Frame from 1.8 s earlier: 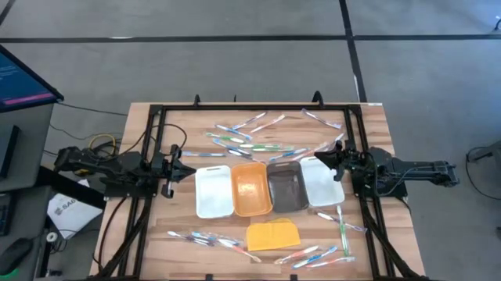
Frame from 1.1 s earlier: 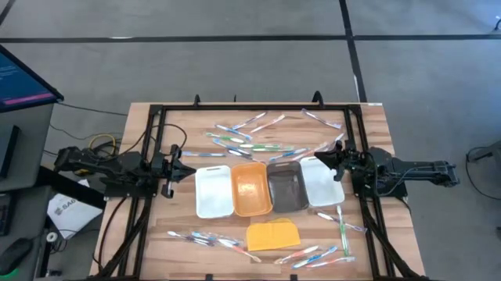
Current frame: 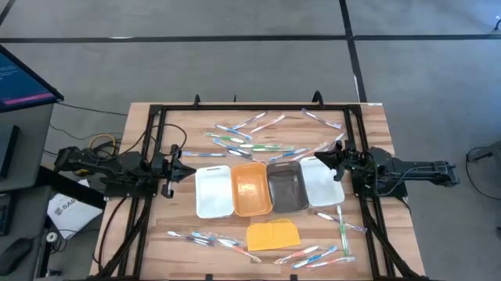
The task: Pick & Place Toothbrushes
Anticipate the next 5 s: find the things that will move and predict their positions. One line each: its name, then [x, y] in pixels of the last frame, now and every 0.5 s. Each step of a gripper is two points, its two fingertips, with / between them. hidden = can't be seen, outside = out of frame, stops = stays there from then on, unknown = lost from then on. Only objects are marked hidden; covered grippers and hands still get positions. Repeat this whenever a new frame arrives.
robot's left gripper: [197, 171]/[197, 171] [197, 171]/[197, 171] [197, 171]/[197, 171] [197, 171]/[197, 171] [197, 171]/[197, 171] [189, 156]/[189, 156] [199, 156]/[199, 156] [207, 159]/[207, 159] [207, 163]/[207, 163] stops

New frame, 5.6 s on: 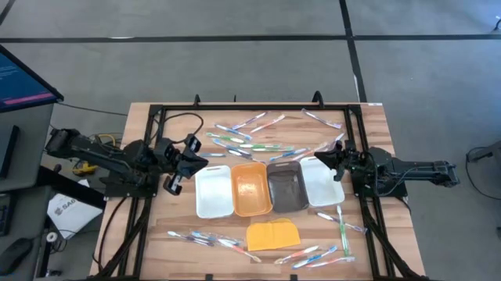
robot's right gripper: [314, 153]/[314, 153] [314, 153]/[314, 153] [316, 150]/[316, 150] [319, 158]/[319, 158] [324, 161]/[324, 161] [339, 165]/[339, 165] [347, 174]/[347, 174] [347, 176]/[347, 176] [345, 180]/[345, 180] stops

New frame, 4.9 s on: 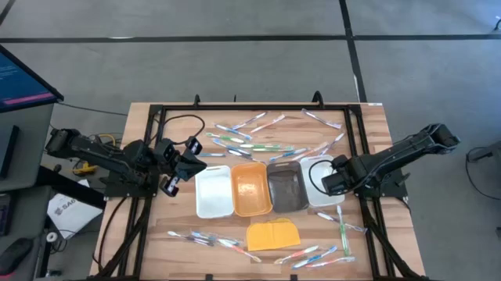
white plastic tray: [214, 191] [214, 191] [186, 190] stops
orange plastic tray: [251, 189] [251, 189] [222, 192] stops
dark grey plastic tray: [287, 187] [287, 187] [259, 194] stops
white plastic tray: [322, 181] [322, 181] [297, 189] stops
robot's left gripper: [207, 166]/[206, 167] [206, 166]/[206, 167] [206, 166]/[206, 167] [206, 166]/[206, 167] [215, 163]/[215, 164] [223, 172]/[223, 173] [221, 181]/[221, 182] [228, 158]/[228, 159] [226, 155]/[226, 156] [226, 159]/[226, 159] [225, 160]/[225, 160]
robot's right gripper: [344, 181]/[344, 181] [343, 183]/[343, 183] [330, 189]/[330, 189] [332, 189]/[332, 189] [331, 187]/[331, 187] [330, 182]/[330, 182] [319, 159]/[319, 159] [296, 139]/[296, 139] [286, 147]/[286, 147] [275, 153]/[275, 153] [278, 159]/[278, 159]

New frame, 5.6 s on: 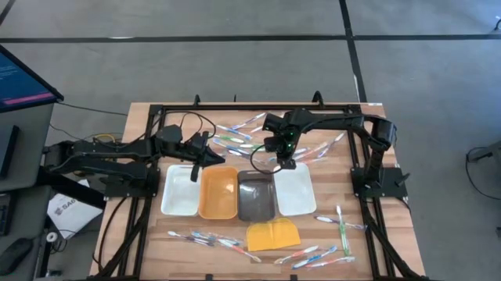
blue wrapped toothbrush: [288, 155] [288, 155] [288, 155] [288, 155] [288, 155] [288, 155] [288, 155] [288, 155] [287, 151] [287, 146] [287, 144]
robot's right gripper: [278, 163]/[278, 163] [283, 165]/[283, 165] [284, 166]/[284, 166] [286, 166]/[286, 166] [287, 168]/[287, 168] [289, 166]/[289, 166] [290, 166]/[290, 166] [290, 166]/[290, 166] [292, 160]/[292, 160] [289, 149]/[289, 149] [305, 165]/[305, 165]

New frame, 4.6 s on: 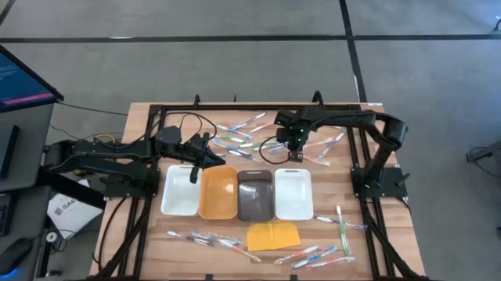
blue wrapped toothbrush: [287, 145] [287, 144] [288, 143] [288, 140] [287, 135] stops
orange wrapped toothbrush: [313, 144] [314, 143] [314, 142] [315, 138] [315, 132] [315, 128] stops
pink wrapped toothbrush: [311, 158] [311, 158] [311, 157] [311, 152] [311, 144] stops
purple wrapped toothbrush: [331, 145] [331, 145] [331, 145] [331, 141] [330, 134] [330, 131] stops
robot's left gripper: [226, 163]/[226, 163] [226, 164]/[226, 164] [226, 163]/[226, 163] [226, 163]/[226, 163] [225, 163]/[225, 163] [211, 156]/[211, 156] [181, 175]/[181, 175] [156, 181]/[156, 182] [157, 184]/[157, 184] stops
robot's right gripper: [292, 151]/[292, 151] [306, 166]/[306, 166] [303, 159]/[303, 159] [304, 150]/[304, 150] [302, 141]/[302, 141] [293, 138]/[293, 138] [298, 147]/[298, 147] [303, 148]/[303, 148] [312, 162]/[312, 162] [308, 168]/[308, 168] [308, 169]/[308, 169]

